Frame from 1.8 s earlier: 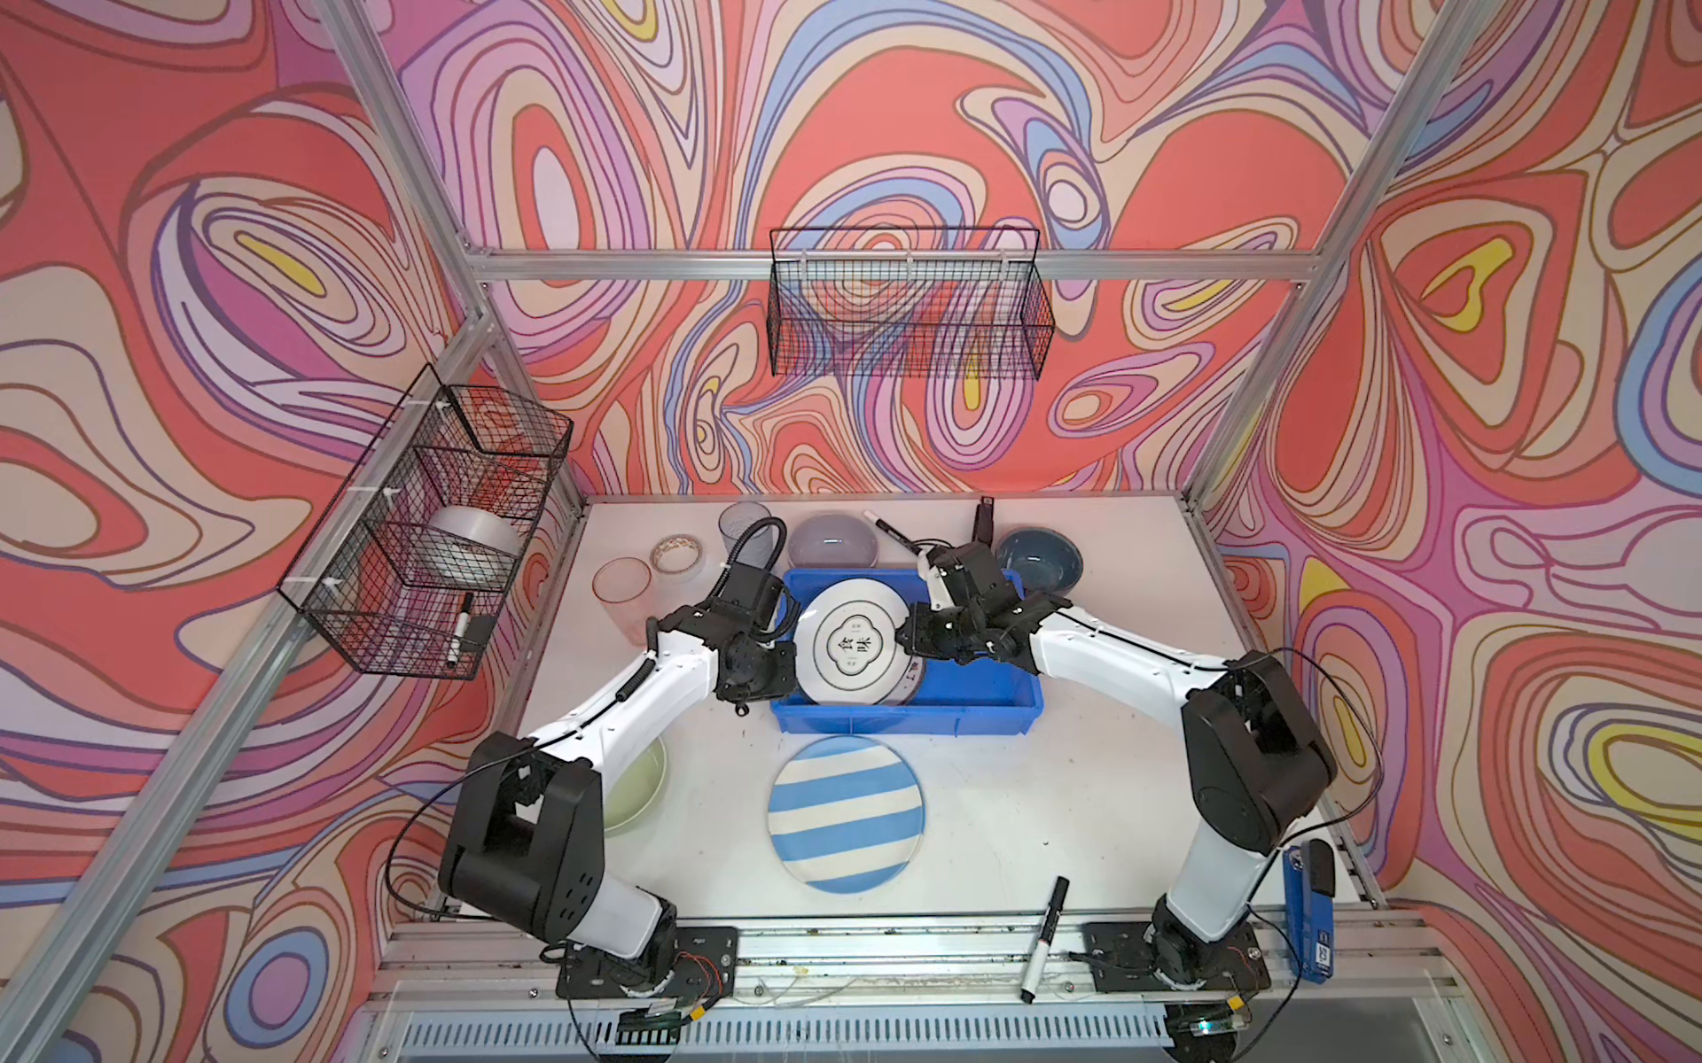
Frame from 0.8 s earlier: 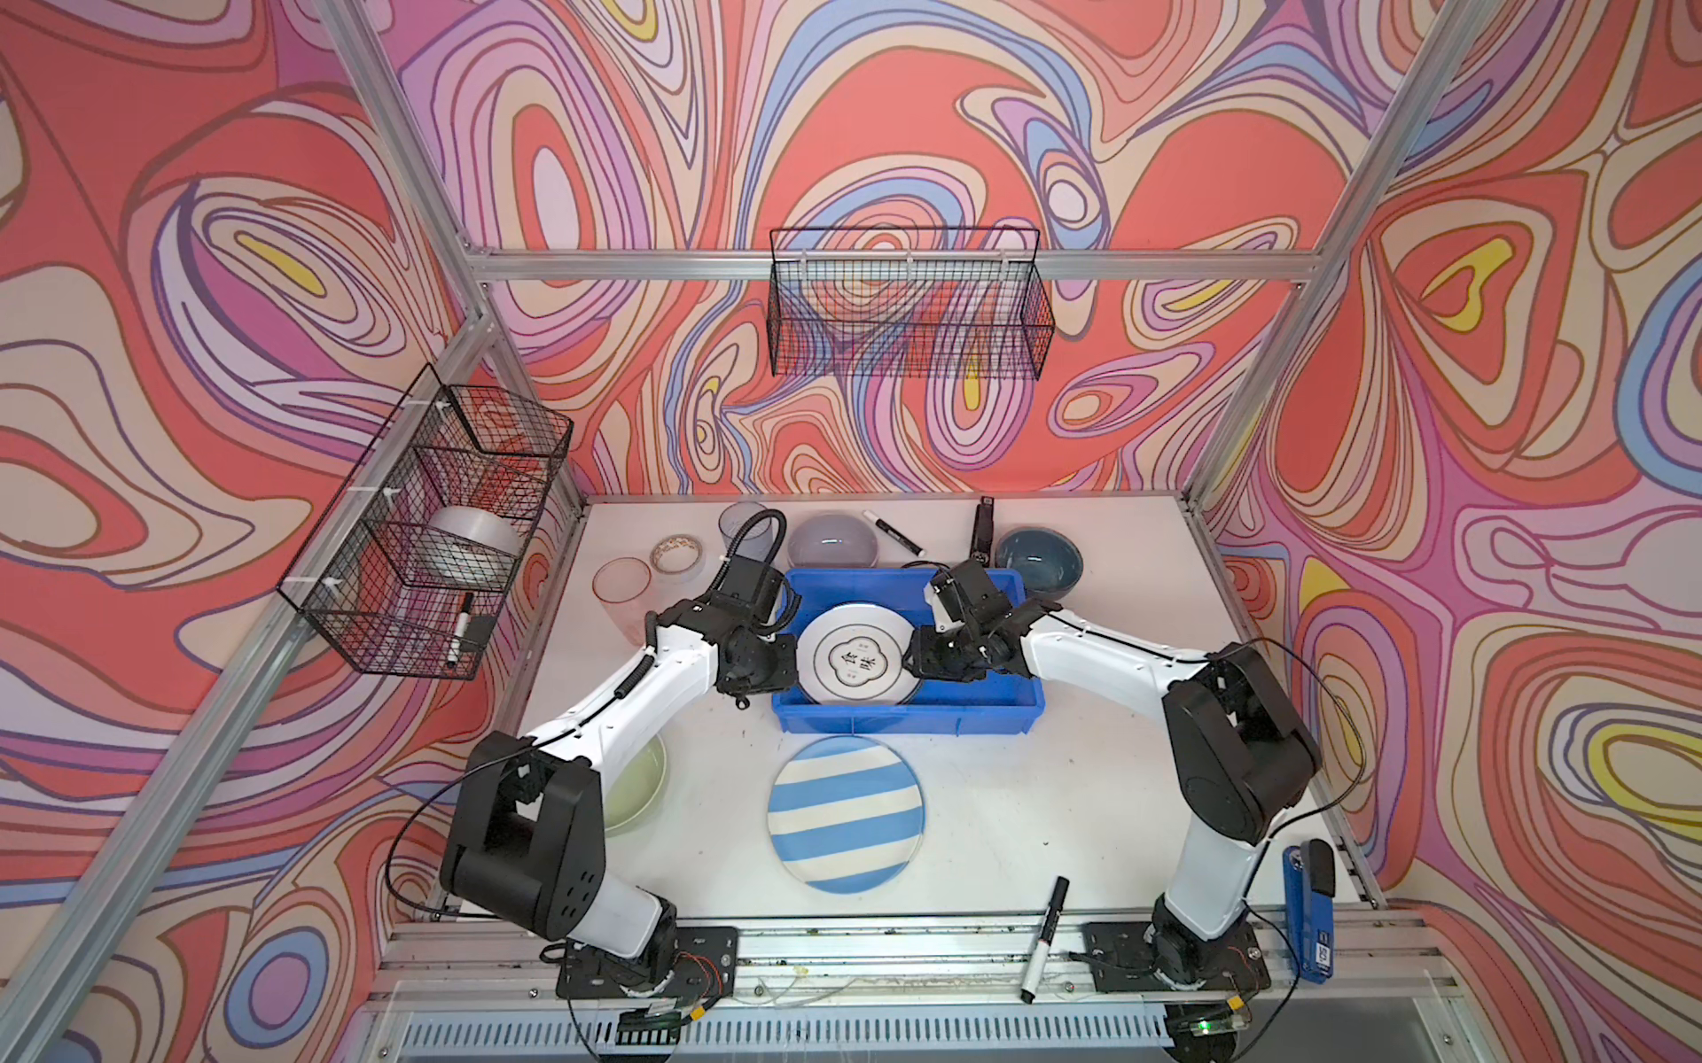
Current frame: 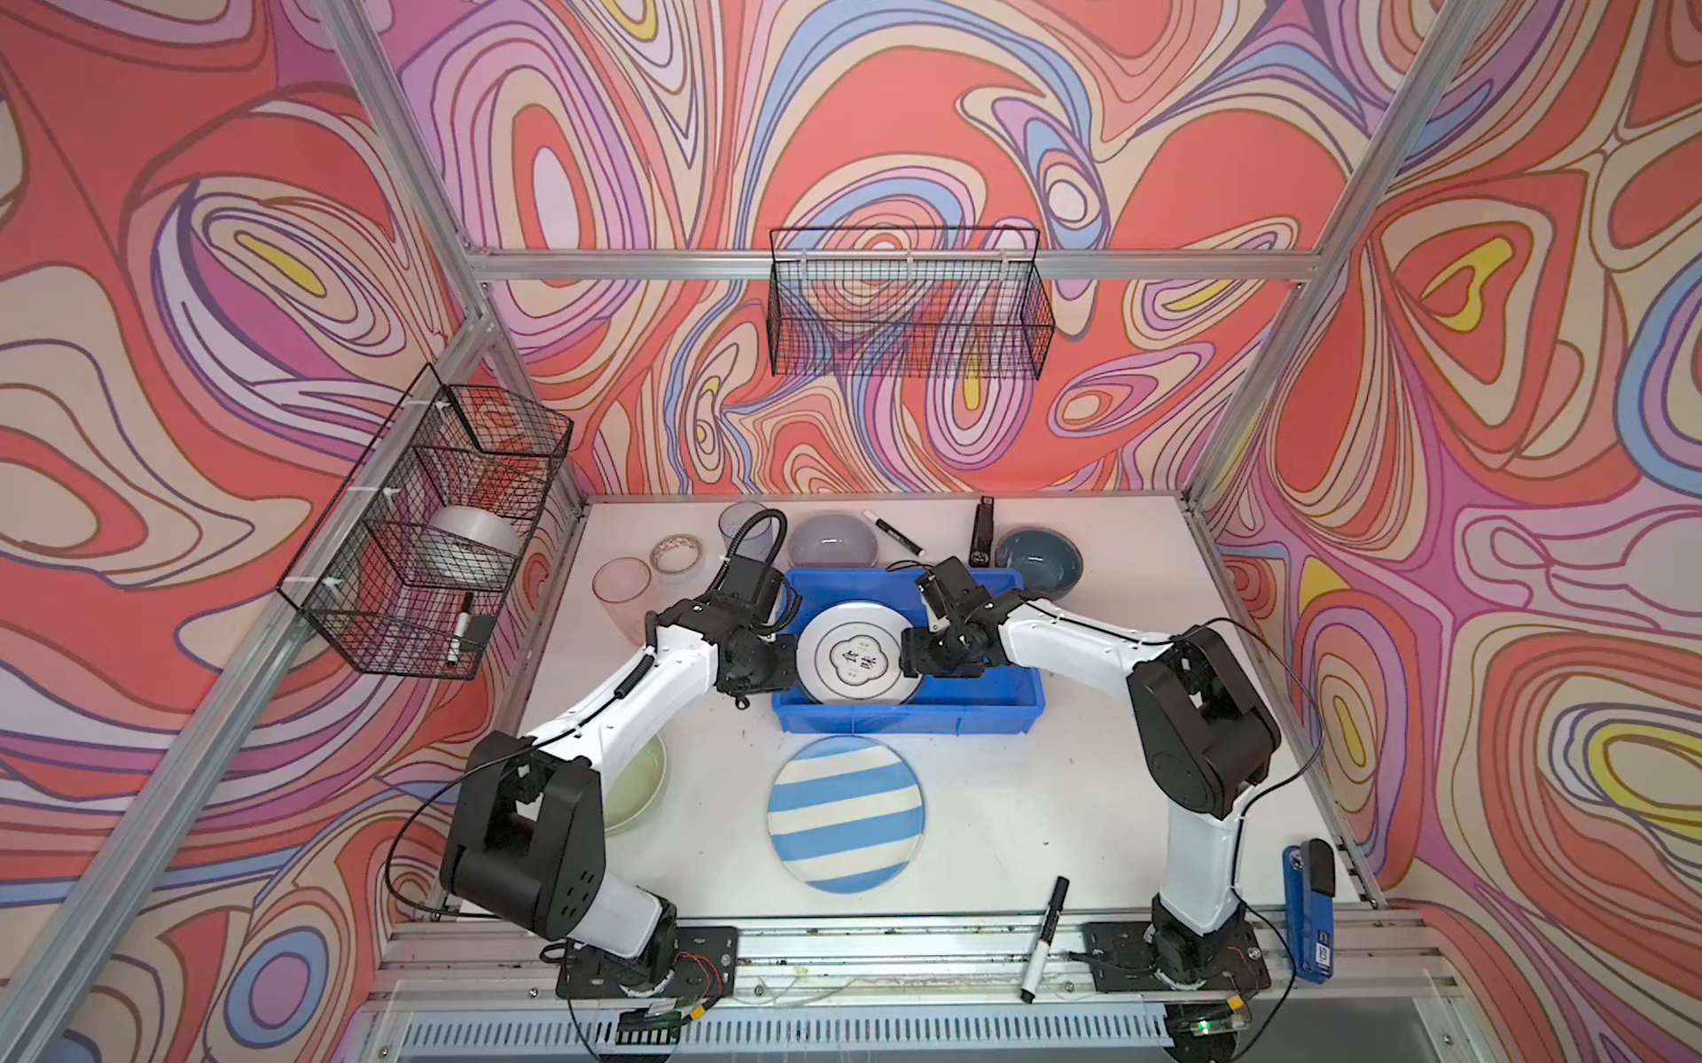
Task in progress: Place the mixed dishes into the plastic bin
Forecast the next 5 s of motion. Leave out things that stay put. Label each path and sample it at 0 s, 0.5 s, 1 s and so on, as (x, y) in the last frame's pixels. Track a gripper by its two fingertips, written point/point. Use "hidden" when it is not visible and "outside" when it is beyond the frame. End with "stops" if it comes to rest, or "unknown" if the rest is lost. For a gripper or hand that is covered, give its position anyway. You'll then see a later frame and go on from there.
robot's left gripper: (778, 675)/(791, 673) (779, 675)/(792, 674) (774, 676)/(794, 673) (748, 701)/(777, 698) (753, 770)/(777, 765) (759, 805)/(777, 801) stops
robot's right gripper: (902, 663)/(941, 664) (887, 663)/(925, 665) (890, 663)/(930, 664) (928, 638)/(969, 637) (925, 764)/(953, 756) (922, 805)/(941, 801) (910, 804)/(926, 802) stops

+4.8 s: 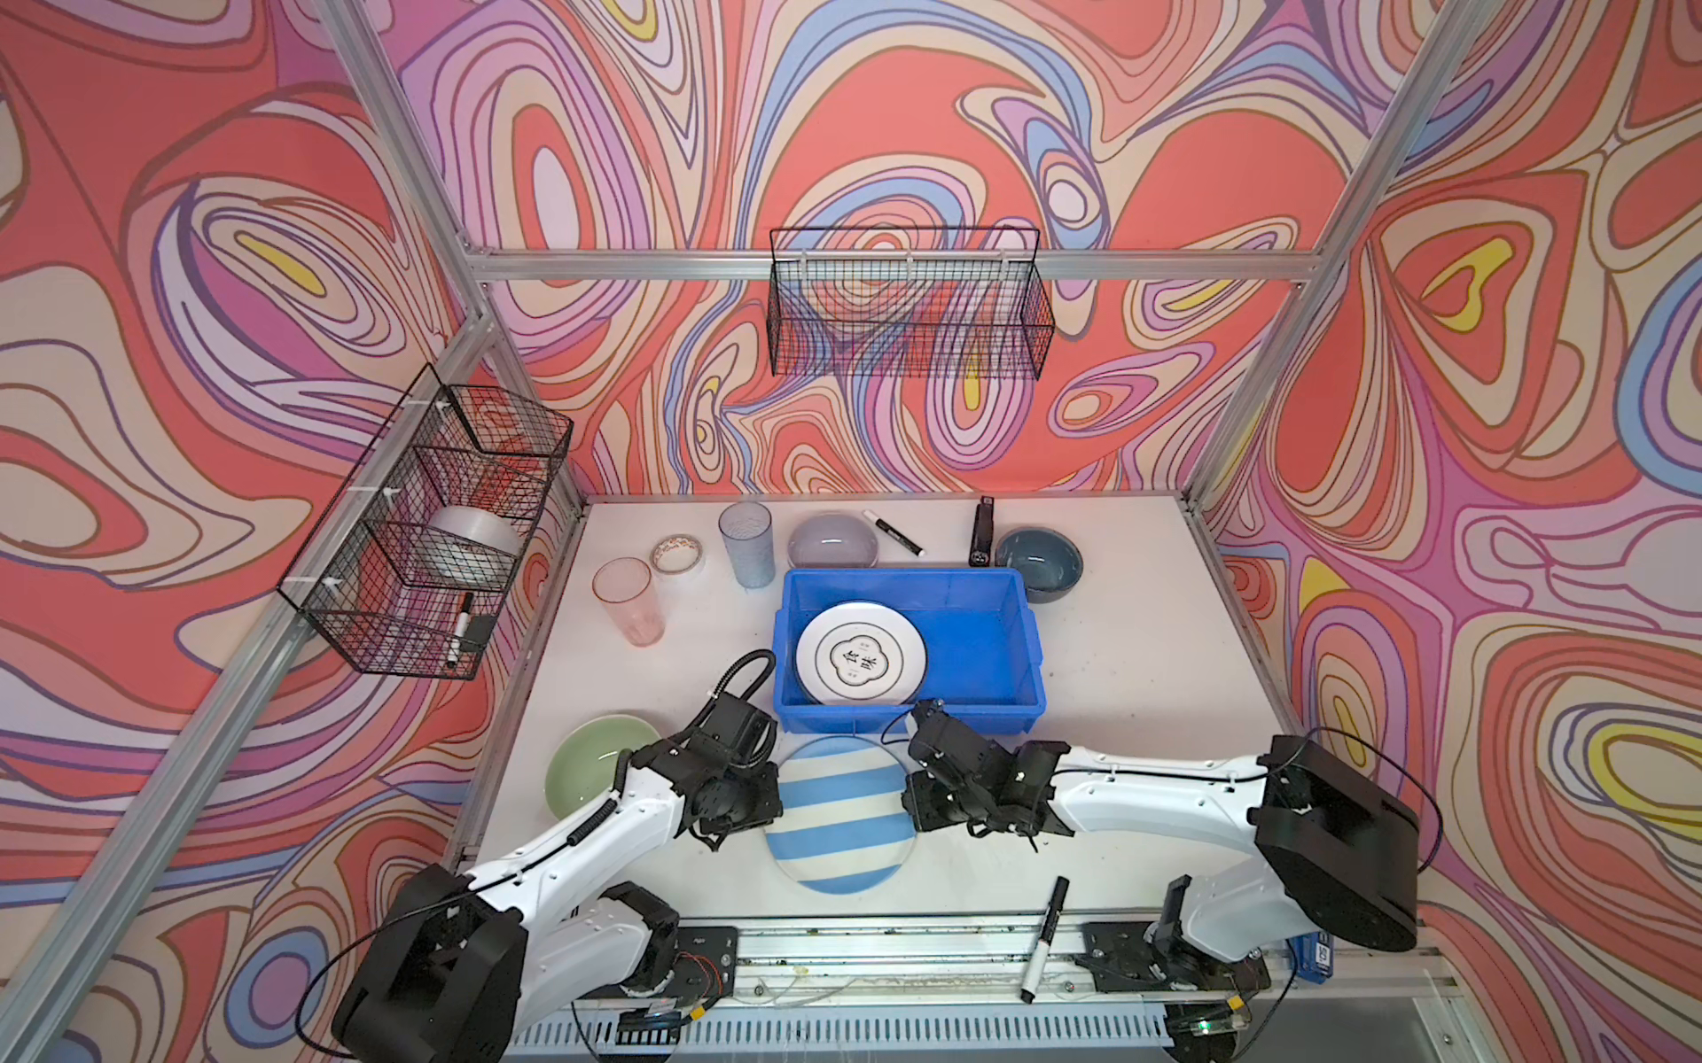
blue and white striped plate: (843, 813) (843, 813) (843, 814) (845, 815) (851, 813) (855, 809) (852, 809) (847, 812) (853, 807) (868, 766) (913, 645)
robot's left gripper: (767, 808)/(776, 805) (767, 808)/(776, 805) (767, 808)/(776, 806) (769, 808)/(775, 806) (777, 803)/(783, 802) (784, 804)/(788, 803) (782, 807)/(789, 805) (763, 819)/(782, 812) (759, 752)/(781, 745) (747, 704)/(769, 699) (764, 693)/(781, 690)
robot's right gripper: (904, 802)/(916, 800) (909, 803)/(920, 801) (906, 803)/(915, 802) (905, 810)/(917, 809) (915, 810)/(924, 810) (916, 803)/(925, 804) (916, 798)/(922, 799) (909, 794)/(910, 794) (920, 793)/(921, 793) (924, 731)/(926, 730) (976, 615)/(977, 615)

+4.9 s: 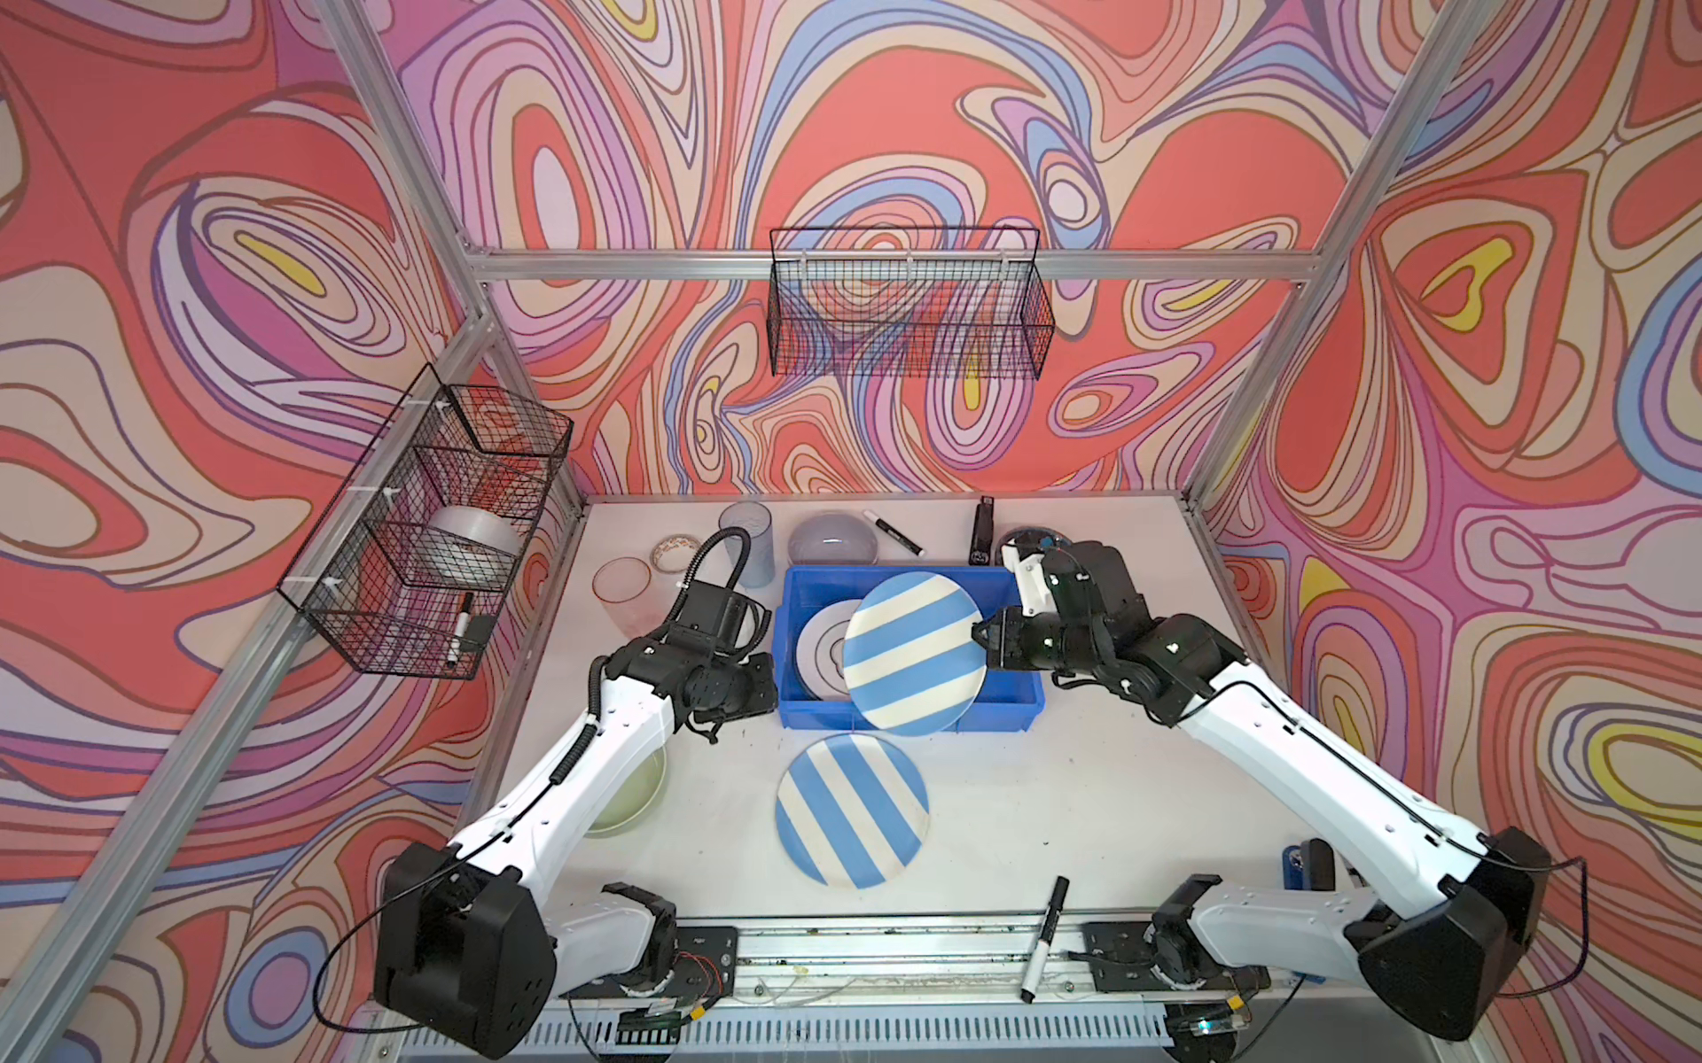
blue and white striped plate: (915, 651) (904, 619) (888, 625) (880, 638) (875, 643) (869, 649) stops
robot's left gripper: (760, 695)/(778, 691) (769, 689)/(784, 686) (775, 687)/(787, 685) (777, 687)/(788, 685) (777, 687)/(788, 685) (777, 687)/(788, 685) (778, 686)/(788, 684) (778, 686)/(788, 684) (778, 683)/(788, 681) (763, 682)/(789, 677) (751, 737)/(771, 733)
robot's right gripper: (974, 632)/(975, 632) (960, 598)/(961, 598) (943, 606)/(943, 606) (935, 626)/(936, 626) (933, 634)/(936, 635) (932, 652)/(943, 655) (909, 666)/(929, 668) (900, 657)/(933, 658) (896, 660)/(929, 661) (914, 650)/(951, 648) (933, 697)/(969, 691)

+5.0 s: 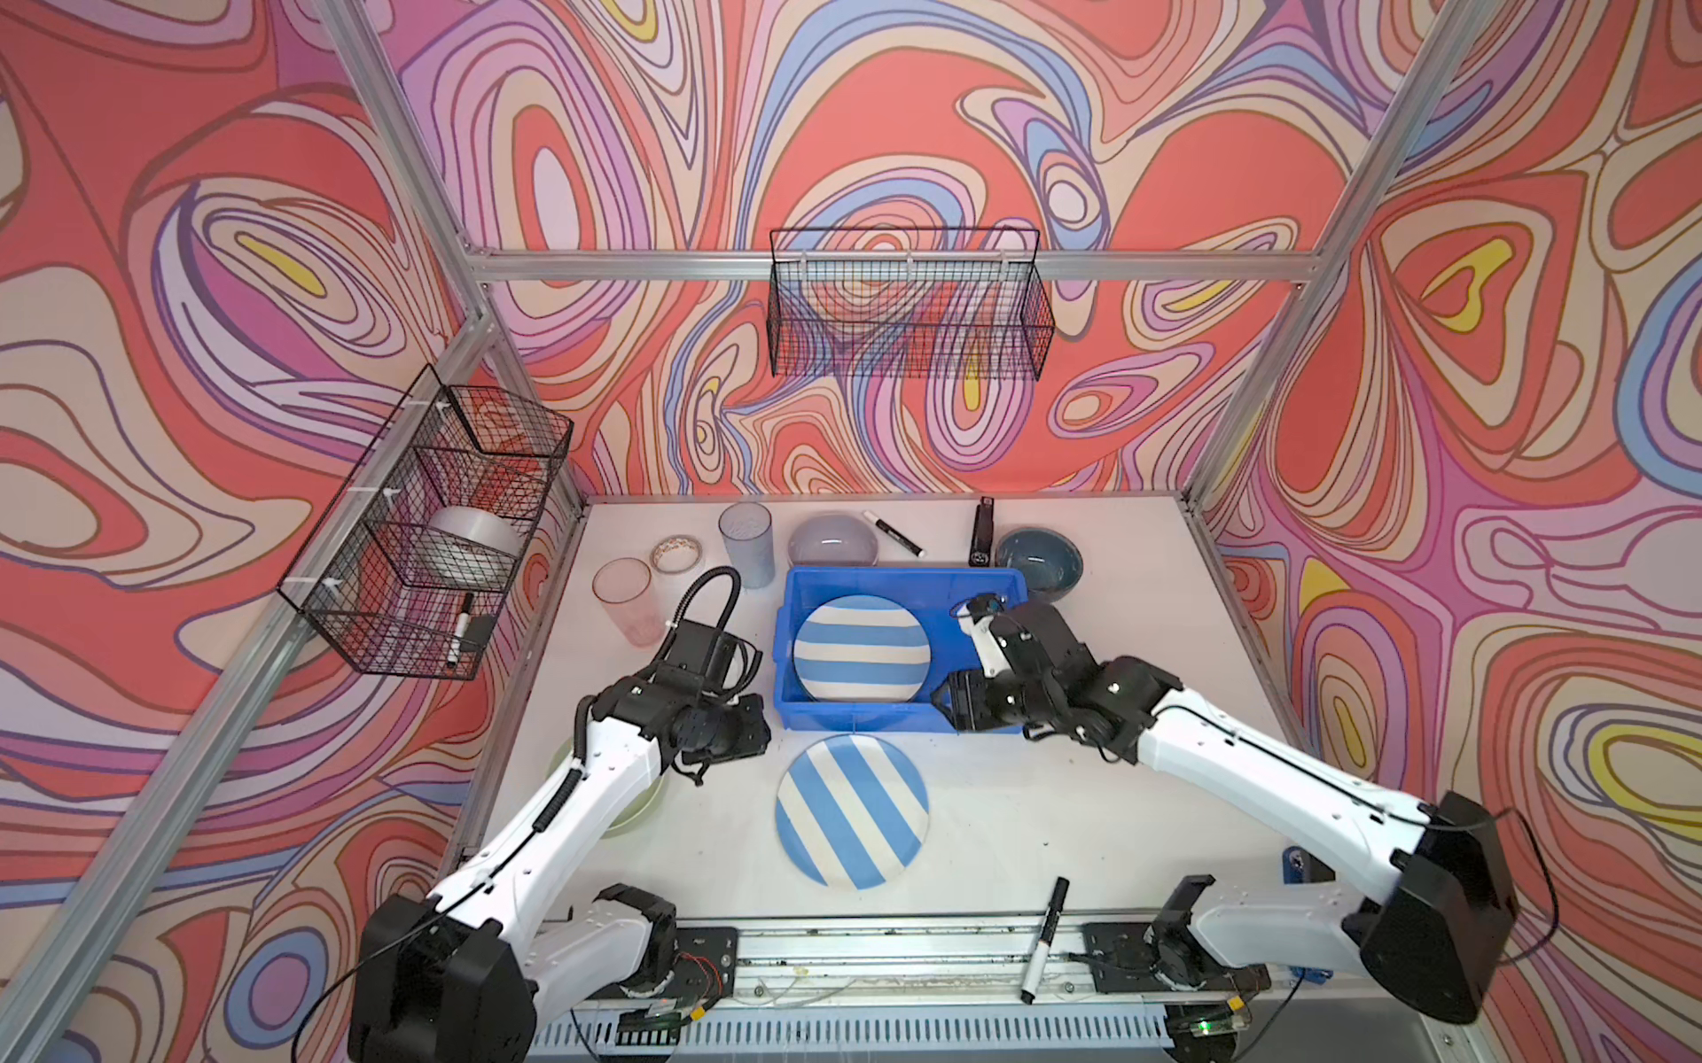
blue and white striped plate: (851, 811) (851, 811) (851, 811) (851, 811) (849, 806) (846, 805) (856, 757) (870, 697) (883, 637) (871, 626) (864, 636)
robot's left gripper: (751, 737)/(771, 733) (772, 794)/(786, 791) (777, 800)/(783, 799) (778, 805)/(782, 804) (781, 803)/(785, 802) (764, 781)/(789, 775) (729, 724)/(768, 716) (713, 705)/(760, 696) stops
robot's right gripper: (933, 697)/(969, 691) (934, 802)/(962, 798) (913, 799)/(939, 799) (904, 801)/(925, 803) (896, 791)/(903, 792) (891, 786)/(895, 786) (900, 778)/(902, 777) (923, 683)/(925, 683) (929, 611)/(932, 611) (911, 611)/(913, 611) (905, 620)/(907, 621)

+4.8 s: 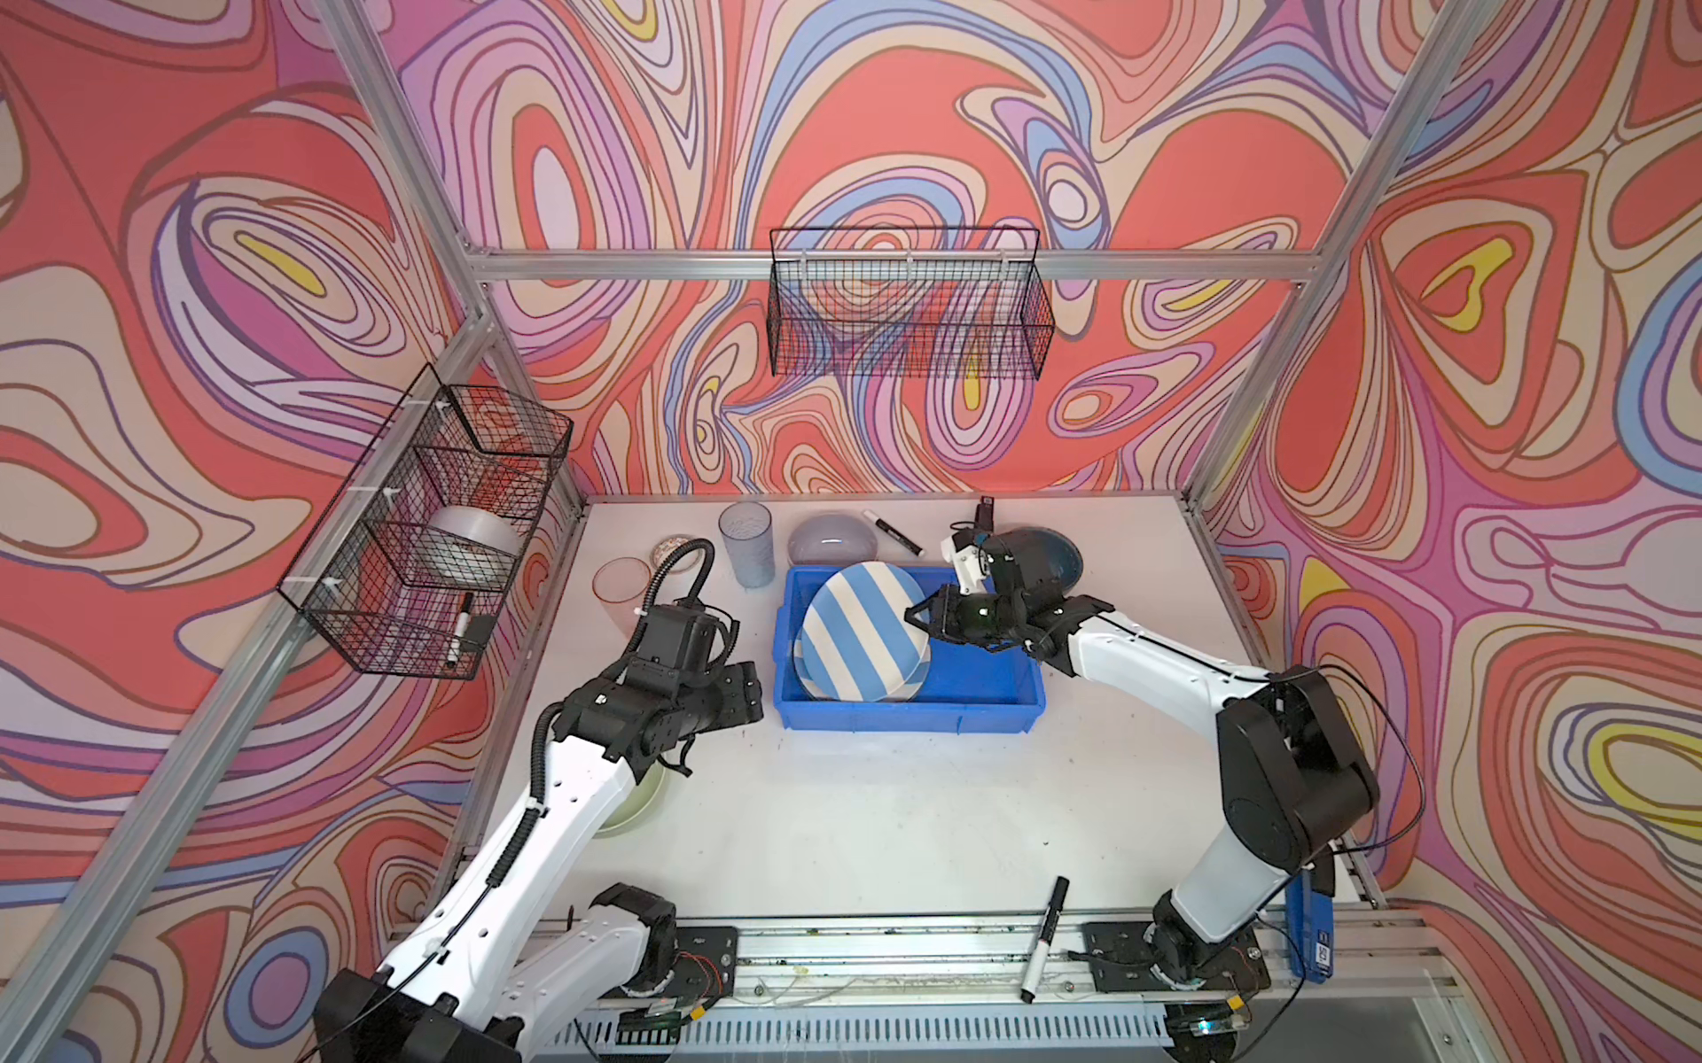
robot's left gripper: (707, 697)/(760, 686) (714, 690)/(765, 678) (738, 687)/(781, 677) (751, 687)/(790, 678) (758, 690)/(794, 682) (759, 691)/(795, 683) (767, 697)/(800, 690) (776, 699)/(806, 692) (755, 692)/(792, 684) (690, 722)/(737, 706) (648, 765)/(687, 745)
robot's right gripper: (907, 616)/(908, 616) (905, 627)/(911, 629) (914, 644)/(927, 646) (915, 655)/(932, 658) (908, 655)/(929, 658) (918, 648)/(944, 649) (903, 655)/(930, 656) (896, 658)/(923, 659) (907, 653)/(938, 652) (924, 659)/(957, 655) (927, 663)/(960, 657)

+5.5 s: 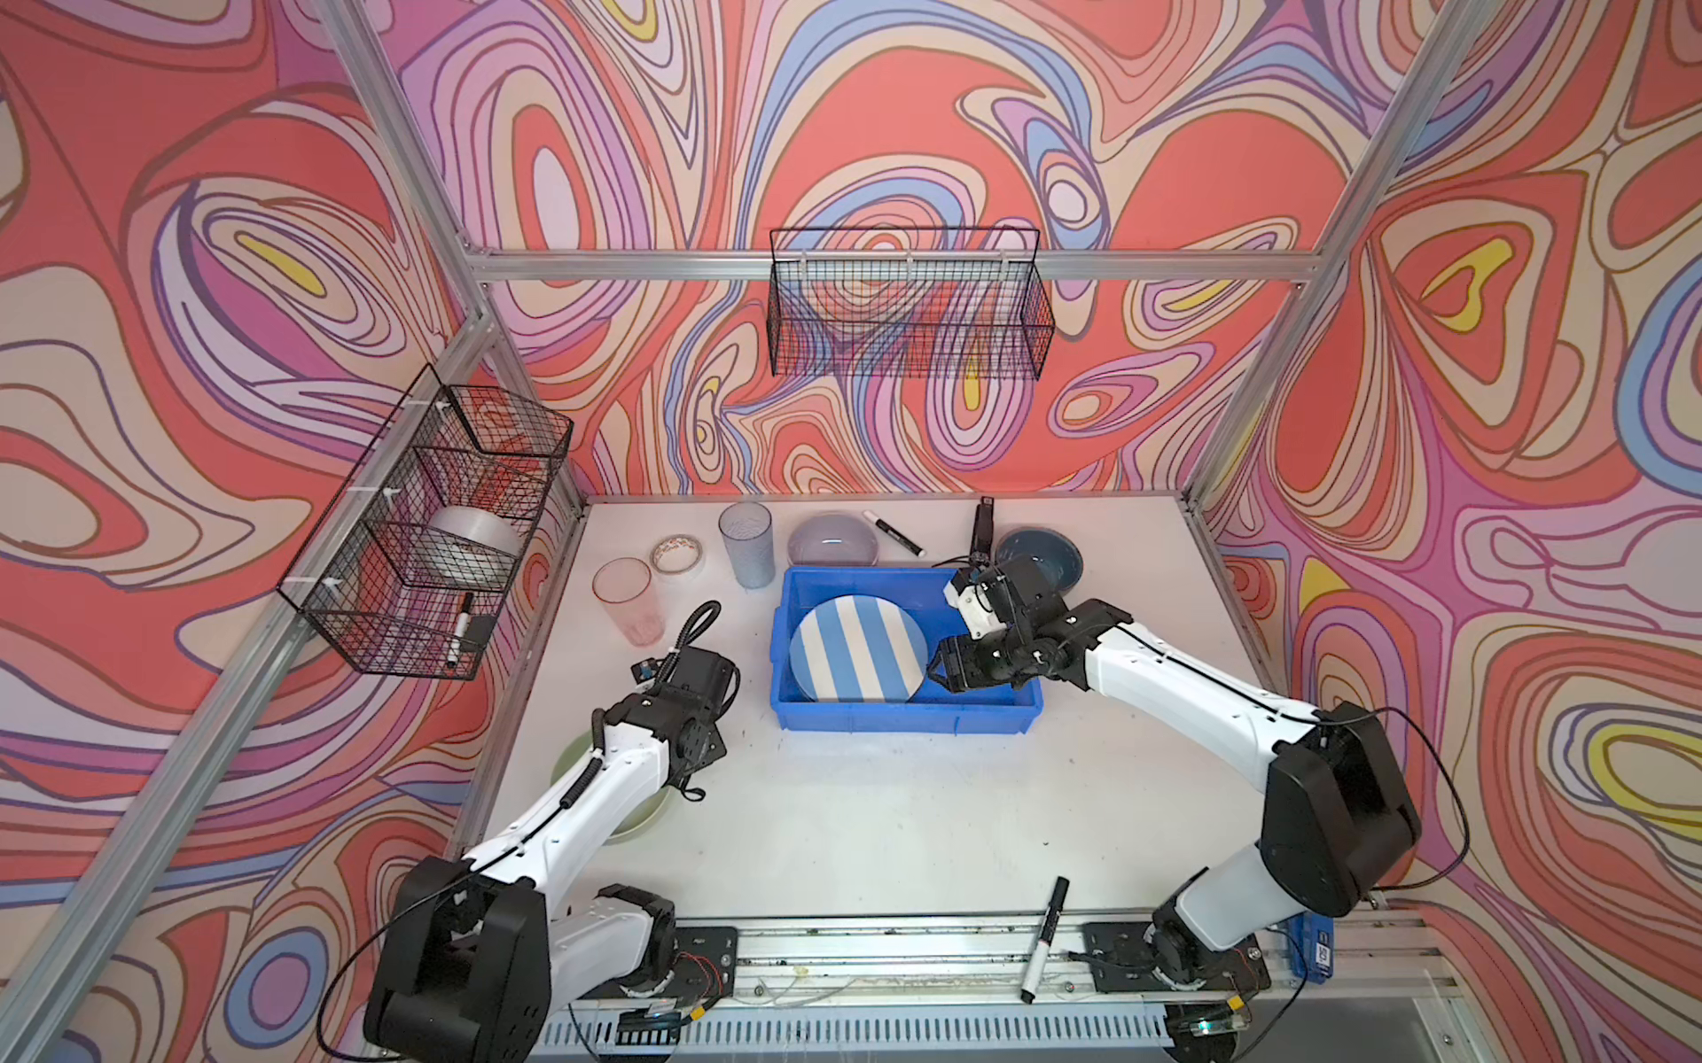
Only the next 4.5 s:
light green bowl: (612, 779) (633, 770) (659, 754) (690, 724) (705, 712) (707, 712) (707, 712) (707, 712) (703, 703) (697, 691)
robot's left gripper: (671, 755)/(687, 747) (690, 754)/(691, 753) (723, 733)/(727, 732) (755, 698)/(759, 697) (760, 716)/(778, 710) (701, 694)/(735, 681) (639, 737)/(674, 719) (658, 741)/(673, 733) (667, 729)/(671, 727) (642, 713)/(646, 711)

